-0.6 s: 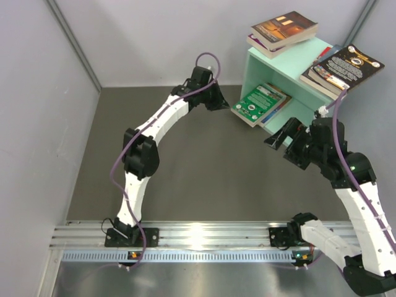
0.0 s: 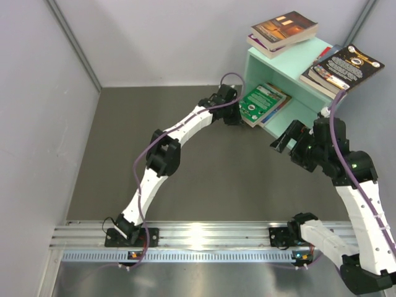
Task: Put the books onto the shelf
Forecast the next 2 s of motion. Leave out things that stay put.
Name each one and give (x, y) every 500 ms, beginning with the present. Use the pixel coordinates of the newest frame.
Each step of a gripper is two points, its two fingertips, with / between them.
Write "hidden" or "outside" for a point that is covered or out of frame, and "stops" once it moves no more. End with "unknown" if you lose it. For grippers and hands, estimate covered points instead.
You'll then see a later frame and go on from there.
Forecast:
robot's left gripper: (243, 124)/(243, 124) (248, 121)/(248, 121) (236, 123)/(238, 122) (179, 105)/(196, 98) (120, 147)/(142, 139)
robot's right gripper: (273, 145)/(293, 158) (276, 144)/(297, 157) (273, 140)/(293, 152) (245, 124)/(264, 125) (250, 115)/(268, 114)

